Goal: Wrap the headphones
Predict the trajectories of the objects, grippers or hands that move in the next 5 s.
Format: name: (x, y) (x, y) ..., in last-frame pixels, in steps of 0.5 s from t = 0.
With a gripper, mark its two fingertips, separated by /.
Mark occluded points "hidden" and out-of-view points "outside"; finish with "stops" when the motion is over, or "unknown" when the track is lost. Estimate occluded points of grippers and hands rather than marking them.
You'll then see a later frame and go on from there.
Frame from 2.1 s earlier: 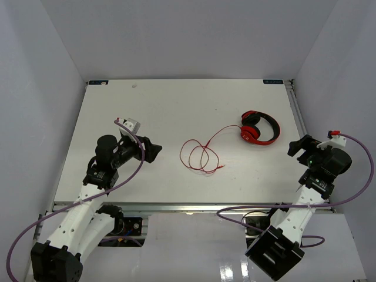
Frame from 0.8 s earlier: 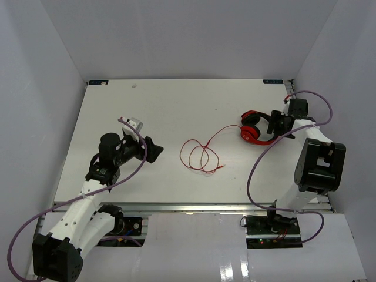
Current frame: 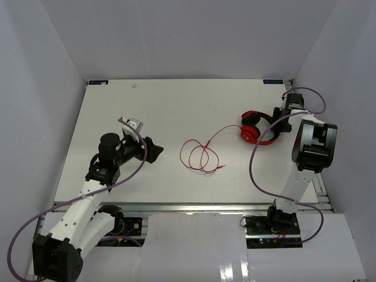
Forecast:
red and black headphones: (260, 127) (256, 125) (250, 124) (247, 135) (247, 121) (247, 117) (247, 118) (245, 121) (242, 132) (234, 157) (231, 166)
red headphone cable: (204, 153) (203, 152) (202, 153) (204, 160) (203, 157) (204, 155) (204, 156) (203, 156) (201, 159) (199, 165) (197, 156)
robot's left gripper: (148, 140)/(163, 148) (155, 142)/(168, 152) (190, 161)/(196, 178) (192, 153)/(201, 170) (196, 169)/(202, 187) (210, 157)/(218, 175) (220, 169)/(226, 187) (224, 169)/(226, 172) (212, 163)/(212, 163) (200, 145)/(200, 145) (201, 122)/(201, 122)
robot's right gripper: (271, 129)/(279, 131) (272, 130)/(274, 130) (268, 118)/(270, 117) (263, 123)/(265, 123) (262, 113)/(264, 112) (263, 109)/(264, 109) (262, 109)/(263, 108) (260, 111)/(261, 111) (256, 116)/(257, 116) (246, 133)/(247, 131) (244, 143)/(246, 141)

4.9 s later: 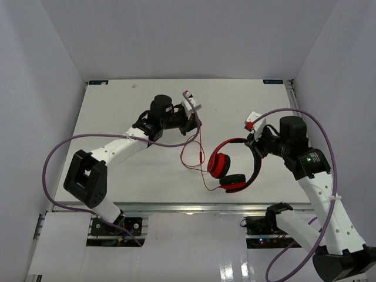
red and black headphones: (233, 166) (217, 166) (207, 153) (208, 136) (210, 123) (210, 119) (209, 121) (208, 123) (207, 122) (207, 117) (204, 114)
red headphone cable: (197, 156) (197, 152) (195, 147) (193, 143) (191, 142) stops
robot's left gripper: (201, 124)/(201, 124) (198, 120)/(198, 120) (196, 108)/(196, 108) (192, 96)/(192, 96) (190, 103)/(190, 103) (187, 108)/(187, 108) (195, 108)/(195, 108) (205, 119)/(205, 119) (209, 124)/(209, 124) (205, 126)/(206, 126) (206, 121)/(207, 121)
robot's right gripper: (245, 143)/(246, 141) (227, 142)/(228, 140) (221, 134)/(222, 133) (229, 125)/(231, 124) (229, 113)/(231, 112) (230, 112)/(232, 111) (231, 114)/(233, 114) (227, 118)/(229, 117) (230, 117)/(232, 117) (229, 114)/(231, 114) (225, 111)/(227, 111)

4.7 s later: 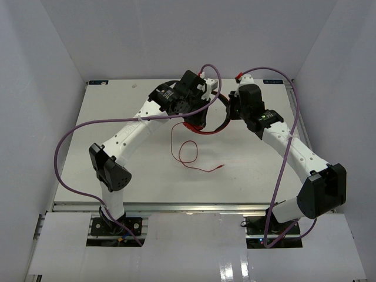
red and black headphones: (205, 113) (203, 115) (205, 115) (203, 114) (201, 114) (201, 117) (203, 113) (205, 108) (207, 100) (212, 89) (214, 85)
red headphone cable: (190, 142) (192, 140) (188, 141) (188, 141) (190, 141) (192, 141) (195, 141) (195, 139) (198, 132) (204, 124) (206, 120)
robot's left gripper: (203, 124)/(204, 125) (212, 118)/(213, 118) (182, 108)/(182, 108) (191, 116)/(191, 116) (200, 117)/(200, 117) (208, 107)/(208, 107) (210, 124)/(210, 124) (209, 120)/(222, 121) (195, 110)/(212, 115) (176, 142)/(190, 152) (182, 153)/(193, 167)
robot's right gripper: (227, 109)/(229, 109) (225, 111)/(227, 111) (226, 111)/(228, 111) (227, 111)/(229, 111) (222, 111)/(224, 111) (222, 114)/(224, 113) (223, 113)/(225, 113) (222, 106)/(224, 106) (227, 101)/(229, 101) (230, 94)/(232, 94) (234, 90)/(236, 91)

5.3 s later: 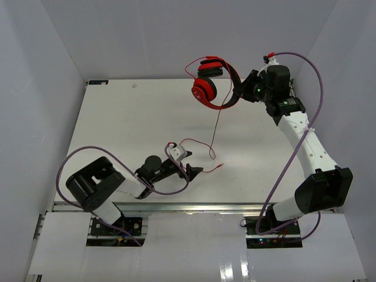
red and black headphones: (215, 83) (214, 84) (215, 84) (215, 87) (216, 97) (218, 112) (219, 122) (220, 129) (220, 134) (219, 133) (221, 129)
red headphone cable: (207, 119) (208, 119) (209, 119) (208, 119) (204, 123) (199, 128) (201, 130) (204, 131) stops
robot's left gripper: (193, 153)/(203, 168) (208, 148)/(218, 163) (221, 157)/(221, 157) (207, 145)/(207, 145) (194, 136)/(194, 136) (184, 114)/(184, 114) (184, 108)/(184, 108) (184, 96)/(184, 96) (190, 95)/(190, 95) (197, 102)/(197, 102) (196, 107)/(196, 107)
robot's right gripper: (234, 89)/(236, 90) (233, 89)/(235, 90) (233, 89)/(235, 90) (233, 91)/(235, 92) (234, 95)/(235, 95) (235, 99)/(237, 98) (233, 112)/(235, 111) (237, 116)/(238, 115) (235, 120)/(237, 118) (235, 121)/(236, 120) (240, 118)/(242, 117)

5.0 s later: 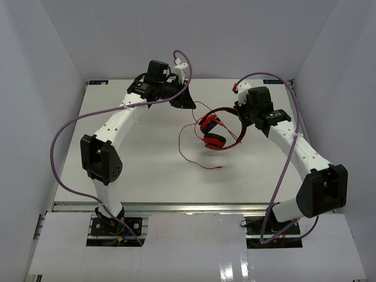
red and black headphones: (221, 129) (220, 125) (220, 122) (219, 120) (217, 118) (215, 112) (217, 106) (219, 102) (221, 98) (223, 91) (223, 90)
red headphone cable: (206, 133) (205, 131) (204, 132) (203, 133) (204, 132) (204, 129) (204, 125) (208, 121) (213, 118) (213, 114) (214, 114)
robot's left gripper: (196, 107)/(196, 107) (196, 106)/(196, 106) (196, 116)/(196, 116) (200, 121)/(200, 121) (210, 122)/(210, 122) (211, 122)/(217, 122) (210, 118)/(220, 118) (219, 118)/(231, 119) (219, 121)/(233, 125) (210, 130)/(223, 137) (197, 140)/(209, 152)
robot's right gripper: (240, 118)/(242, 117) (239, 114)/(241, 113) (239, 112)/(241, 111) (238, 110)/(239, 109) (235, 109)/(237, 108) (233, 107)/(235, 106) (236, 103)/(238, 103) (232, 104)/(233, 105) (235, 99)/(237, 100) (238, 96)/(240, 97) (237, 96)/(238, 97)

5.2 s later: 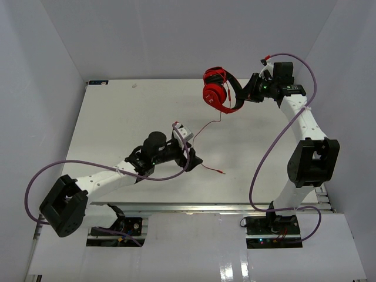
red and black headphones: (223, 90) (223, 90) (223, 90) (224, 92) (223, 101) (218, 121) (215, 139) (214, 150) (216, 150) (219, 145) (221, 142)
red headphone cable: (214, 114) (214, 114) (215, 114) (215, 115) (212, 119) (207, 126) (204, 134) (204, 141) (204, 138) (206, 133) (209, 132)
robot's left gripper: (192, 145)/(202, 160) (187, 148)/(200, 158) (193, 152)/(205, 156) (202, 153)/(202, 153) (187, 140)/(187, 140) (185, 118)/(185, 118) (186, 114)/(186, 114) (185, 107)/(185, 107) (184, 102)/(184, 102) (182, 98)/(182, 98) (190, 102)/(190, 102)
robot's right gripper: (236, 96)/(238, 96) (237, 94)/(238, 95) (237, 95)/(238, 96) (237, 95)/(239, 96) (239, 98)/(240, 98) (237, 109)/(239, 108) (226, 130)/(227, 129) (227, 136)/(228, 135) (231, 133)/(233, 132) (235, 132)/(237, 130) (240, 128)/(242, 128)

